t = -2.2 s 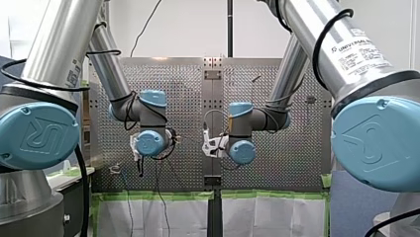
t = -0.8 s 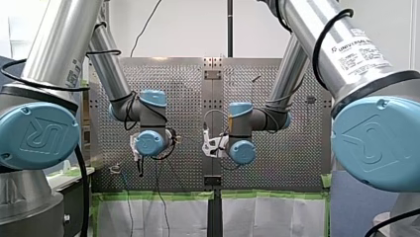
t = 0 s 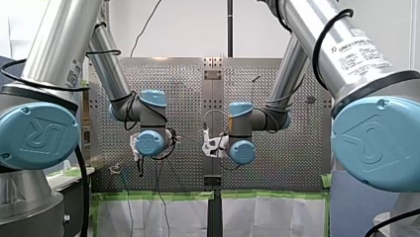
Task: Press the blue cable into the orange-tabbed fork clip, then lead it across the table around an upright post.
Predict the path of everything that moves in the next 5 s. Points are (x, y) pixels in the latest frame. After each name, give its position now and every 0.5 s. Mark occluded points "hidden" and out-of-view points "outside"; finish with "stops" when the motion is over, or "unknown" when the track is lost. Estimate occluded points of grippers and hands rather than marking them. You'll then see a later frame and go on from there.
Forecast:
robot's right gripper: (225, 140) (225, 140) (225, 140) (225, 140) (225, 140) (225, 140) (225, 140) (227, 148) (230, 167) (232, 160) (221, 141)

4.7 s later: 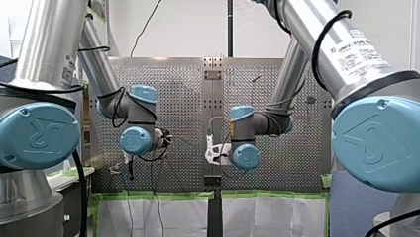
blue cable: (153, 183) (152, 183) (155, 185) (157, 189) (154, 193) (153, 199) (149, 205) (145, 204) (146, 199) (146, 195) (147, 193)
robot's left gripper: (166, 138) (163, 135) (163, 133) (165, 138) (163, 154) (162, 169) (154, 187) (150, 194) (153, 181) (154, 167) (157, 165)
robot's right gripper: (229, 151) (219, 143) (215, 153) (219, 169) (220, 171) (221, 168) (220, 167) (218, 165) (219, 165) (220, 170) (222, 171)

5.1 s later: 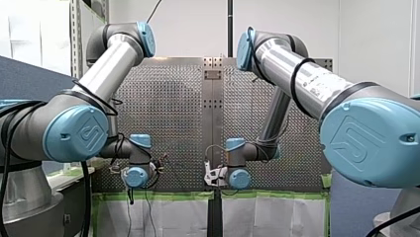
blue cable: (147, 192) (148, 191) (145, 190) (144, 189) (144, 188) (145, 188) (145, 187) stops
robot's left gripper: (157, 166) (157, 164) (151, 163) (154, 161) (151, 160) (153, 159) (153, 158) (152, 158) (151, 159) (151, 162) (149, 168)
robot's right gripper: (222, 171) (226, 171) (226, 172) (226, 171) (230, 174) (233, 179) (235, 178) (239, 175) (243, 172) stops

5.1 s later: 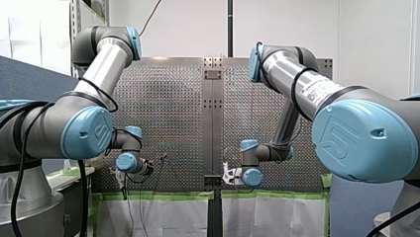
robot's left gripper: (150, 169) (152, 168) (151, 163) (155, 161) (159, 158) (160, 158) (160, 163) (159, 168) (157, 169) (162, 169) (172, 163)

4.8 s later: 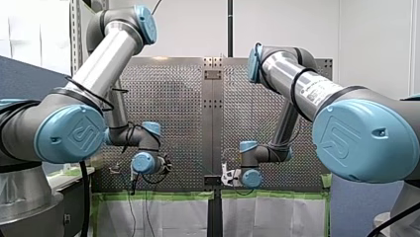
robot's left gripper: (167, 166) (175, 158) (175, 162) (176, 158) (174, 160) (173, 160) (173, 159) stops

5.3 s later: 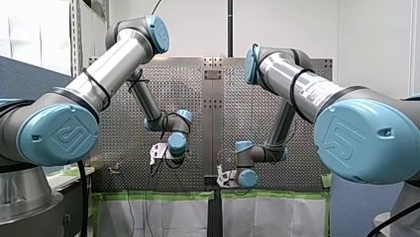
blue cable: (148, 183) (154, 181) (156, 179) (157, 175) (159, 170) (160, 166) (162, 161) (163, 156) (165, 152) (167, 151) (168, 149)
robot's left gripper: (178, 159) (190, 147) (190, 134) (187, 116) (189, 92) (191, 71) (198, 63) (210, 66) (219, 68) (225, 69) (230, 75)
robot's right gripper: (235, 175) (231, 158) (229, 143) (231, 125) (229, 98) (233, 68) (246, 43) (267, 26) (271, 45) (279, 47) (285, 49)

